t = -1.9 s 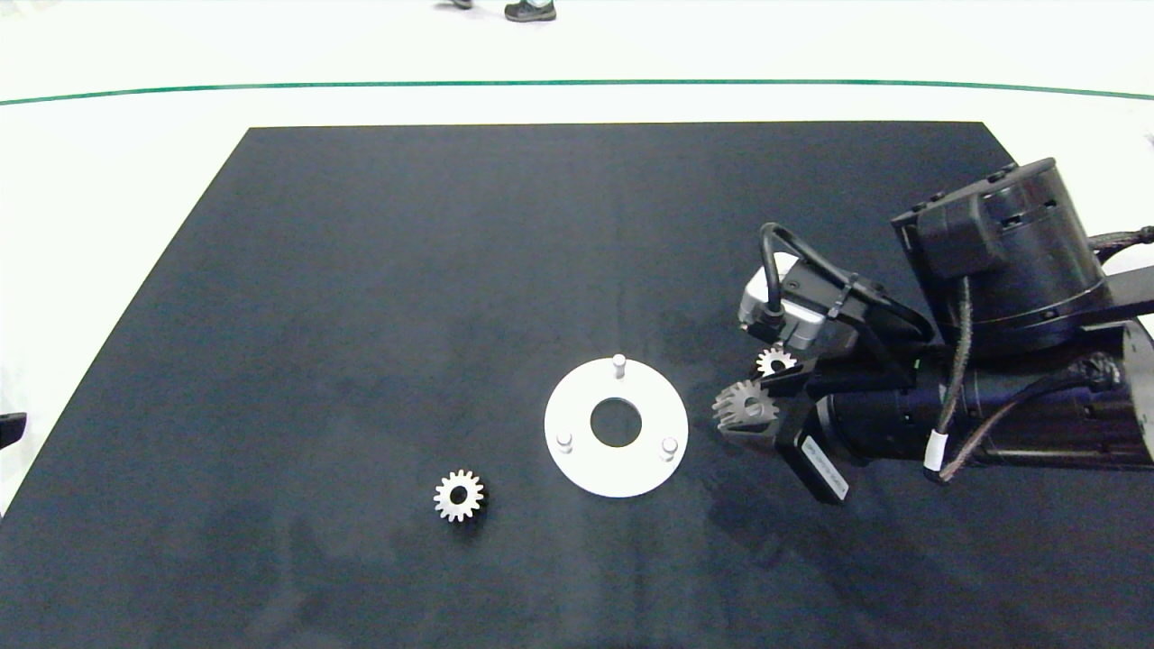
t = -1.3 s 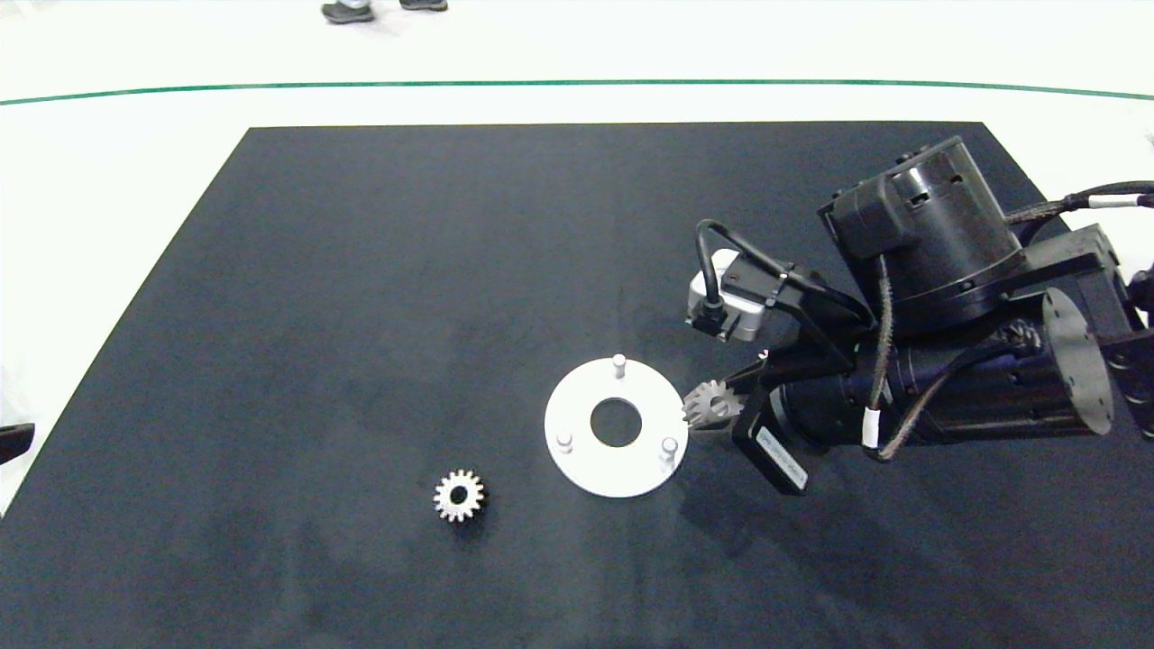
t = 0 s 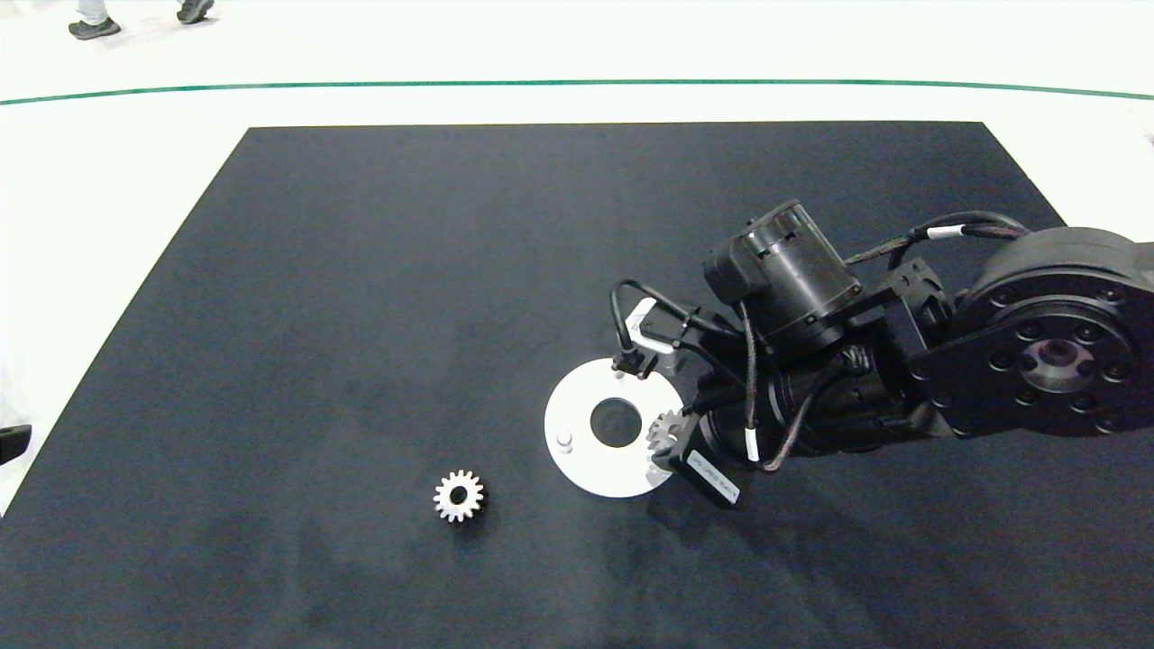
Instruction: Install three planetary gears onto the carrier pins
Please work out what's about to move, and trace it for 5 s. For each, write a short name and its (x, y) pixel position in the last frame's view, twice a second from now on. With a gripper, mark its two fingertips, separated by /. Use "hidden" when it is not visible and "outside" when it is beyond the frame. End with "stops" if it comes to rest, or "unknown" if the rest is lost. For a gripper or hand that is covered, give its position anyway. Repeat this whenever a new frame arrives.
robot's left gripper: outside/(11, 435) outside outside outside outside outside outside outside/(25, 428) outside/(53, 424) stops
robot's right gripper: (669, 438)/(681, 418) (664, 440)/(676, 421) (643, 476)/(695, 389) (653, 477)/(705, 388) (709, 414)/(772, 333) (759, 381)/(825, 315) (763, 377)/(829, 313) (757, 378)/(824, 316) (745, 384)/(810, 324) (765, 374)/(830, 320) (757, 380)/(820, 329)

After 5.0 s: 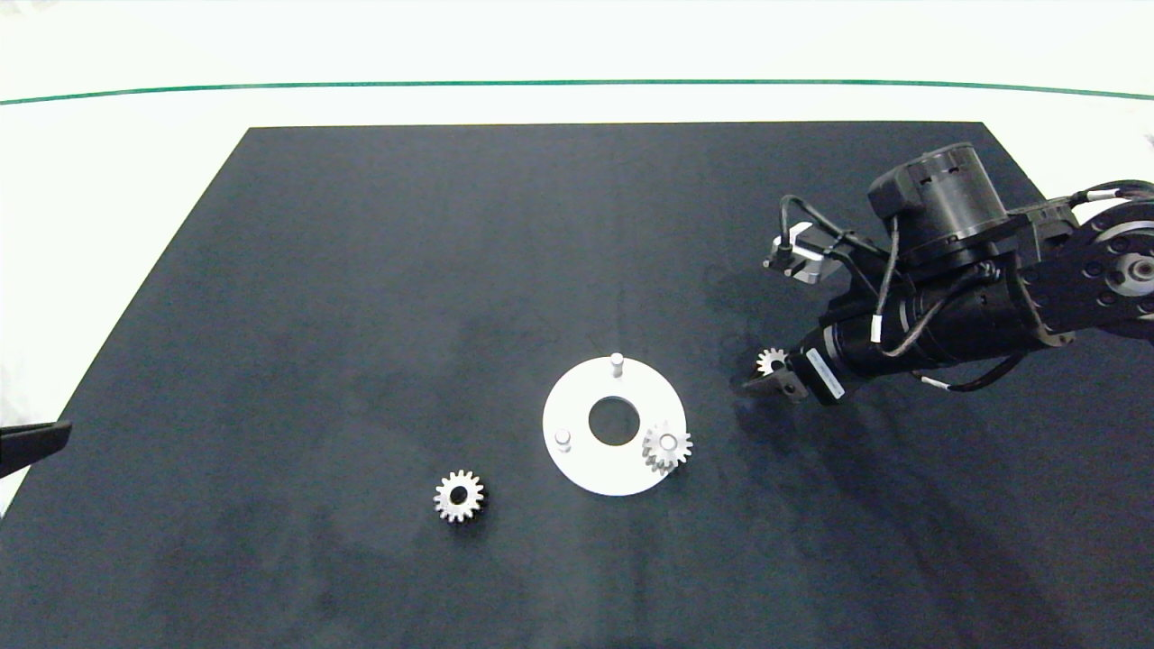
small silver gear: (775, 370) (775, 370) (775, 370) (775, 370) (774, 371) (779, 355) (762, 304) (727, 260) (690, 267) (654, 303) (640, 313)
robot's left gripper: outside/(54, 430) outside/(46, 430) outside/(41, 430) outside/(44, 434) outside/(40, 435) outside outside outside/(12, 438) outside/(19, 439) stops
robot's right gripper: (757, 380)/(820, 329) (747, 380)/(799, 337) (750, 374)/(793, 339) (758, 378)/(791, 351) (762, 376)/(785, 357) (768, 367)/(782, 355) (762, 313)/(768, 308) (723, 249)/(723, 249) (686, 267)/(686, 267) (657, 299)/(657, 299) (639, 310)/(639, 310)

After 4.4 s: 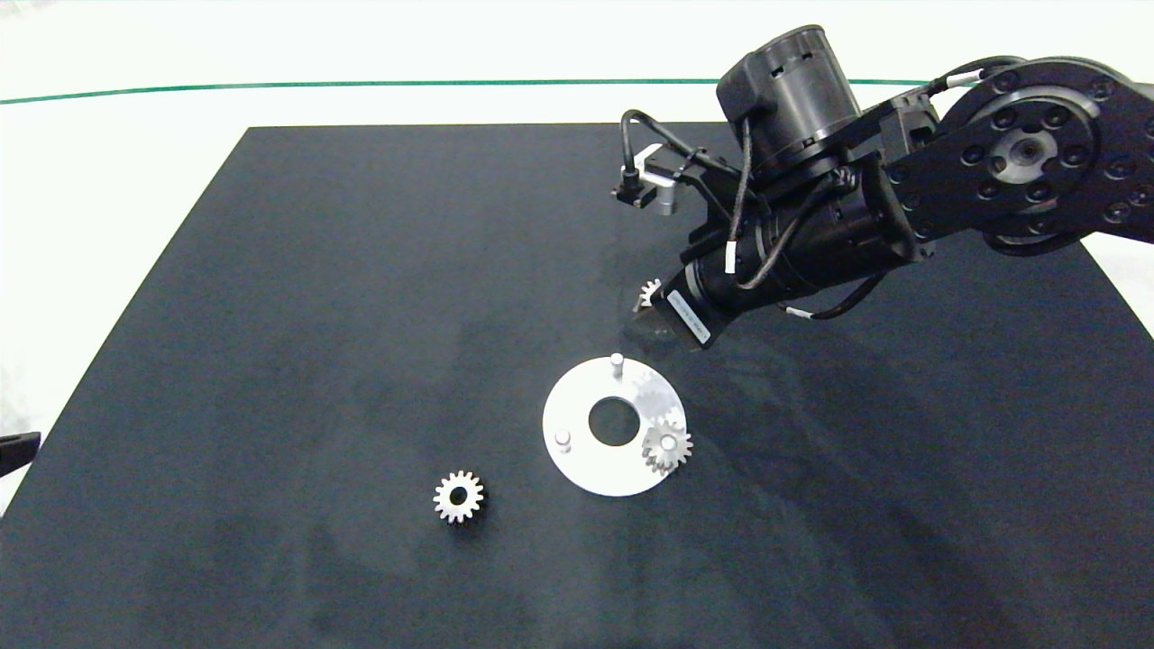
small silver gear: (656, 301) (643, 311) (632, 324) (627, 340) (623, 353) (618, 361) (612, 366) (607, 368) (619, 354) (647, 325) (694, 337)
robot's left gripper: outside/(22, 442) outside/(23, 445) outside/(19, 444) outside/(19, 445) outside/(17, 445) outside/(13, 446) outside/(10, 446) outside/(7, 453) outside/(4, 457) stops
robot's right gripper: (659, 296)/(659, 296) (643, 308)/(643, 308) (635, 317)/(635, 317) (627, 337)/(627, 337) (627, 345)/(627, 345) (623, 360)/(623, 360) (620, 361)/(620, 361) (614, 359)/(614, 359) (609, 372)/(609, 372) (649, 331)/(649, 331) (724, 318)/(724, 318)

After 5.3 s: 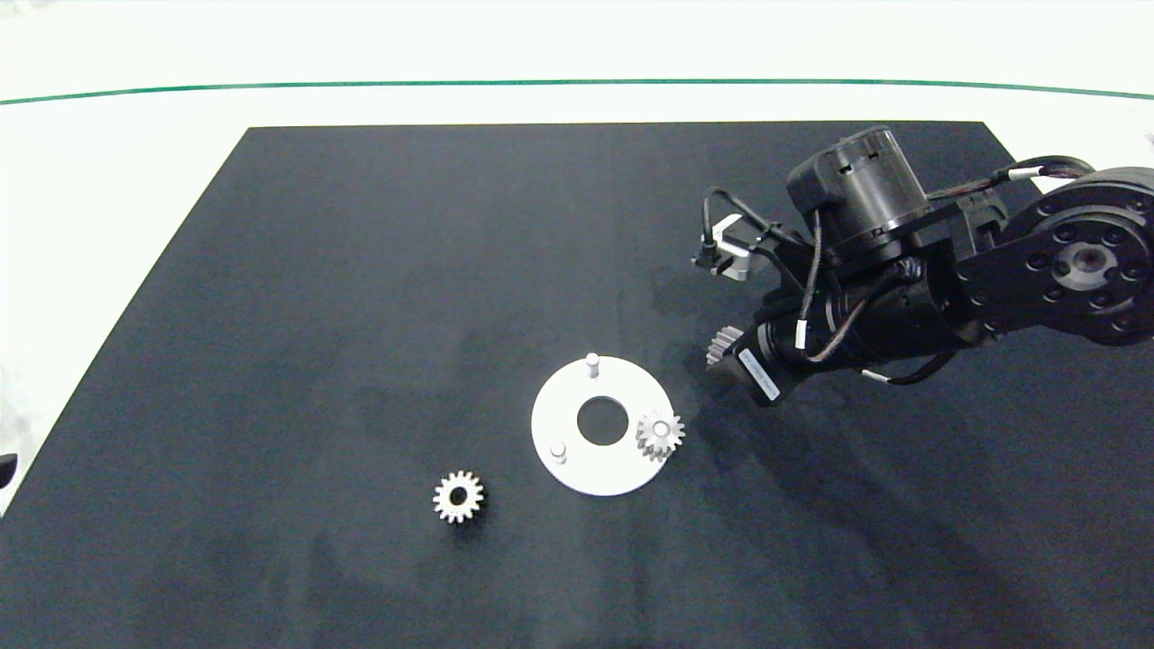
small silver gear: (727, 348) (734, 349) (725, 352) (707, 354) (703, 352) hidden hidden (703, 352) stops
robot's right gripper: (734, 347)/(734, 347) (742, 350)/(742, 350) (711, 380)/(777, 323) (708, 375)/(774, 320) (701, 356)/(772, 302) (687, 359)/(757, 309) (663, 356)/(732, 310) (669, 360)/(731, 319) (676, 357)/(727, 324) (681, 352)/(721, 326) (685, 350)/(714, 330)

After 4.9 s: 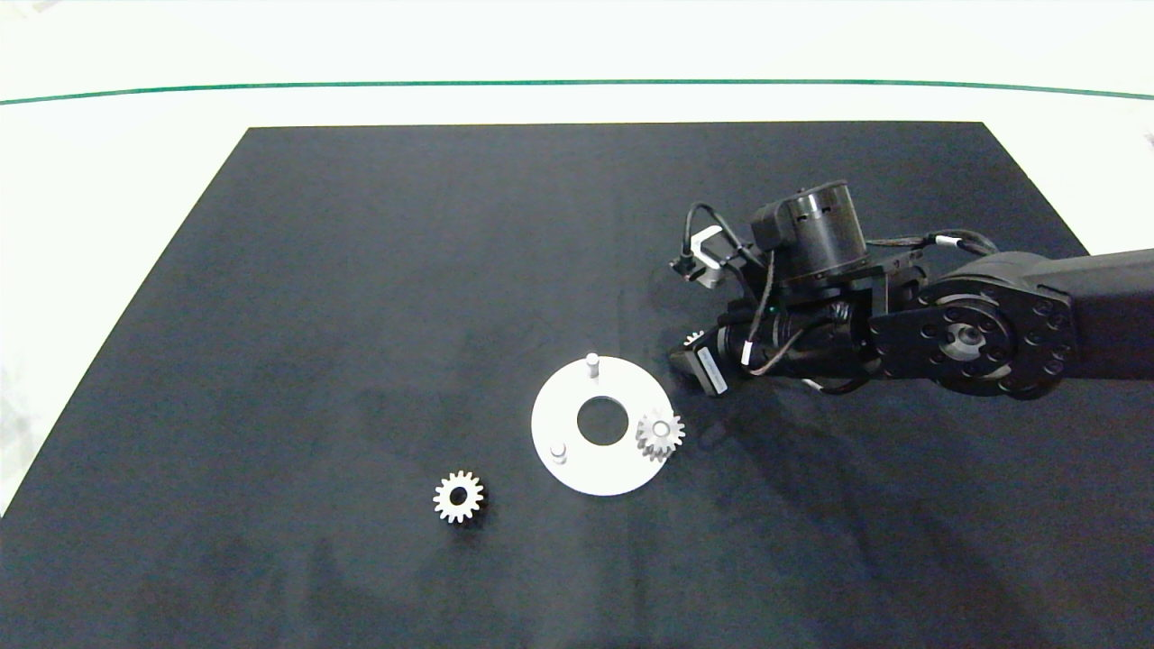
small silver gear: (703, 352) (697, 355) (699, 343) (692, 319) (680, 299) hidden hidden hidden hidden hidden hidden
robot's right gripper: (684, 350)/(715, 330) (687, 350)/(706, 336) (690, 339)/(700, 332) (694, 308)/(697, 307) (662, 287)/(665, 285) (602, 310)/(604, 308) (583, 329)/(586, 327) (588, 333)/(590, 331) (587, 337)/(589, 335) stops

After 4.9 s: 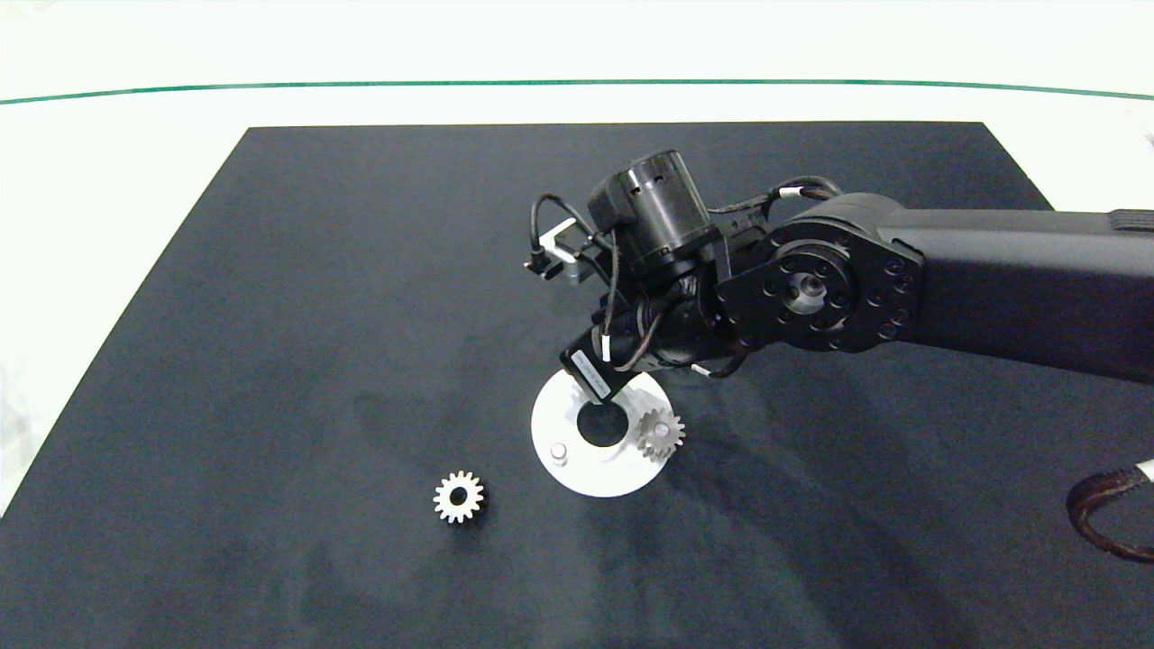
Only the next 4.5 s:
robot's left gripper: outside outside outside outside outside outside outside outside outside/(115, 324) (173, 311)/(285, 375)
robot's right gripper: (588, 345)/(590, 343) (588, 347)/(590, 345) (589, 350)/(591, 348) (589, 351)/(592, 349) (592, 352)/(594, 350) (557, 384)/(624, 323) (563, 375)/(633, 313) (666, 391)/(744, 313) (919, 430)/(999, 315) (1077, 422)/(1151, 288)

